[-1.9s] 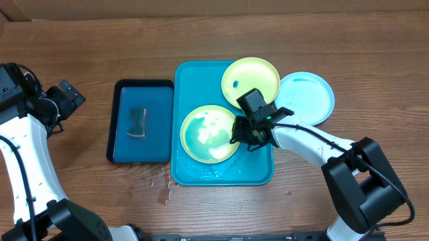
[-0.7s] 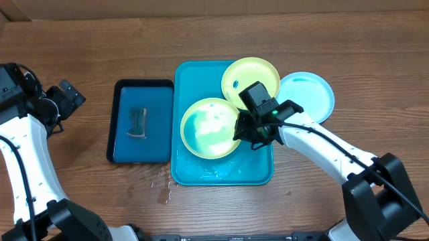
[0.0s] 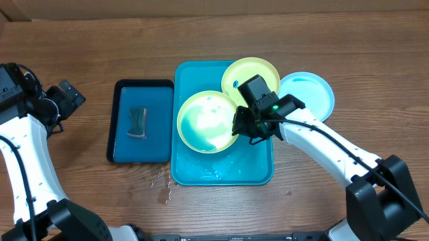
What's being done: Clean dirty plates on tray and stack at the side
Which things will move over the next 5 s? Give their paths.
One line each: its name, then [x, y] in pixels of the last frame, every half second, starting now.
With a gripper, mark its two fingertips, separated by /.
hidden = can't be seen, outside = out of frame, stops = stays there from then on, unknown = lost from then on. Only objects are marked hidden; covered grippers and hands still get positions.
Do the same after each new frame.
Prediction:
yellow-green plate: [208, 122] [206, 123] [202, 120] [198, 107] [190, 102] [180, 98] [169, 100] [157, 105] [151, 106] [139, 104] [129, 100]
robot's right gripper: [240, 128]/[240, 128] [238, 128]/[238, 128] [234, 125]/[234, 125] [229, 116]/[229, 116] [222, 112]/[222, 112] [212, 107]/[213, 107] [201, 108]/[201, 108] [189, 111]/[190, 111] [189, 104]/[189, 104] [174, 104]/[175, 104] [161, 95]/[162, 95]

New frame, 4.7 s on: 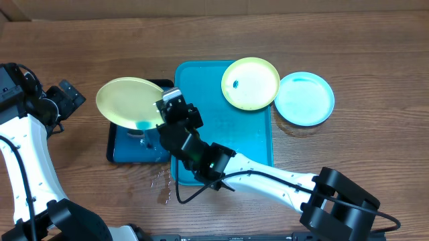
yellow-green plate: [132, 103] [127, 98] [124, 93] [127, 86] [130, 80] [132, 78] [132, 78] [132, 78] [132, 78] [132, 78] [130, 84]
robot's right gripper: [170, 98]/[170, 98] [159, 93]/[160, 92] [160, 90]/[160, 90] [162, 83]/[162, 83] stops

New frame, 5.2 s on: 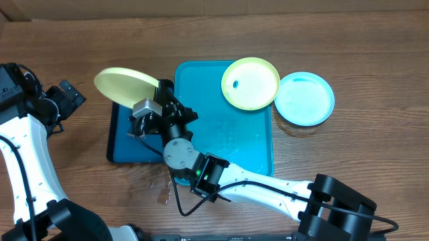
yellow-green plate: [129, 89] [132, 86] [142, 107] [204, 84] [267, 60] [280, 73] [292, 85] [305, 98] stops
robot's right gripper: [163, 86]/[163, 86] [170, 82]/[170, 82] [178, 103]/[178, 103] [204, 90]/[204, 90] [304, 75]/[304, 75] [337, 97]/[337, 97] [339, 103]/[339, 103] [332, 103]/[344, 114] [315, 102]/[330, 116] [291, 71]/[308, 82] [268, 67]/[297, 80]

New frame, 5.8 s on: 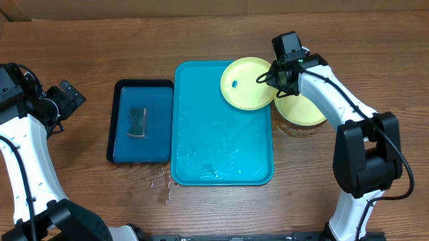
yellow-green plate with blue spot: [250, 84] [250, 84] [246, 86] [230, 99] [219, 115] [217, 118] [216, 122] [217, 120] [218, 118] stops
robot's right gripper: [276, 80]/[285, 84] [276, 90]/[283, 93] [274, 93]/[274, 93] [257, 111]/[257, 111] [248, 122]/[248, 122] [244, 126]/[249, 127] [247, 124]/[249, 124] [243, 118]/[247, 118] [248, 124]/[248, 124] stops

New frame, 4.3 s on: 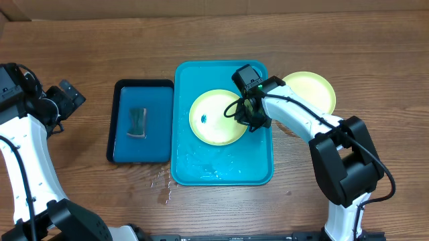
robot's left gripper: [55, 121]/[80, 96] [55, 121]/[80, 96] [55, 121]/[80, 96] [52, 117]/[77, 92] [72, 117]/[92, 90] [111, 127]/[135, 104] [143, 121]/[176, 114] [139, 120]/[174, 115] [147, 123]/[169, 121] [129, 127]/[139, 123] [132, 127]/[142, 125]

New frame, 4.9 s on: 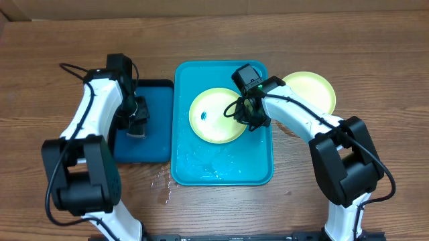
dark sponge: [137, 123] [137, 123] [140, 121] [142, 120] [147, 119] [151, 119] [151, 119] [151, 119] [151, 119] [152, 117] [155, 113]
robot's left gripper: [131, 126]/[141, 123] [135, 126]/[143, 125] [139, 126]/[140, 126] [144, 122]/[144, 122] [152, 119]/[152, 119] stops
robot's right gripper: [246, 120]/[250, 121] [246, 120]/[250, 121] [245, 120]/[252, 121] [247, 121]/[251, 122] [246, 124]/[252, 126] stops

